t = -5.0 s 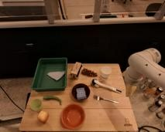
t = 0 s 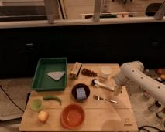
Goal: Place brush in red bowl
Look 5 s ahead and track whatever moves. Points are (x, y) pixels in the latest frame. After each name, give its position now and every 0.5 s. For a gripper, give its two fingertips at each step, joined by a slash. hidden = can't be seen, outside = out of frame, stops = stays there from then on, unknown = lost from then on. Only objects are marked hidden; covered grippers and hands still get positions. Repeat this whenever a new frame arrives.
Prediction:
white dish brush: (105, 86) (105, 86) (105, 86) (105, 86) (105, 86) (105, 86) (105, 86) (105, 85) (106, 84) (106, 83) (106, 82)
robot's right gripper: (116, 95)/(112, 80) (115, 95)/(112, 80) (115, 95)/(111, 80) (115, 95)/(111, 80) (114, 95)/(110, 81) (113, 97)/(108, 82) (111, 95)/(107, 85) (109, 90)/(108, 88) (109, 88)/(109, 87) (111, 87)/(110, 86) (113, 84)/(112, 83)

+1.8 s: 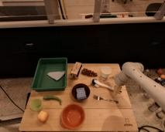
white dish brush: (105, 86) (105, 86) (105, 86) (105, 85) (106, 84) (106, 83) (106, 83) (105, 84) (102, 87) (99, 89) (96, 92)
robot's right gripper: (115, 95)/(111, 80) (114, 96)/(109, 82) (112, 96)/(107, 83) (110, 92)/(108, 88) (109, 89)/(109, 88) (110, 87)/(110, 86) (112, 85)/(111, 84) (113, 85)/(112, 84) (111, 86)/(110, 85) (108, 89)/(107, 88) (106, 92)/(106, 91)

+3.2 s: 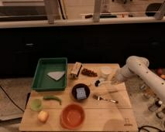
white dish brush: (106, 82) (104, 85) (101, 88) (98, 91) (95, 93) (92, 96) (89, 99) (86, 102) (84, 104) (81, 107) (78, 110)
robot's right gripper: (113, 84)/(112, 83) (112, 85)/(112, 84) (110, 88)/(109, 86) (106, 90)/(106, 89) (104, 94)/(103, 93) (102, 95)/(101, 94) (100, 96)/(99, 95) (97, 98)/(96, 97) (93, 100)/(92, 99) (89, 103)/(89, 102) (85, 106)/(84, 105)

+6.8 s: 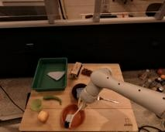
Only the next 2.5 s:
white dish brush: (73, 116) (73, 117) (71, 118) (69, 118) (67, 118) (66, 117)
robot's right gripper: (81, 110)/(80, 109) (80, 111)/(79, 110) (78, 112)/(77, 111) (76, 113)/(75, 112) (74, 112)/(73, 112) (75, 114)/(70, 110)

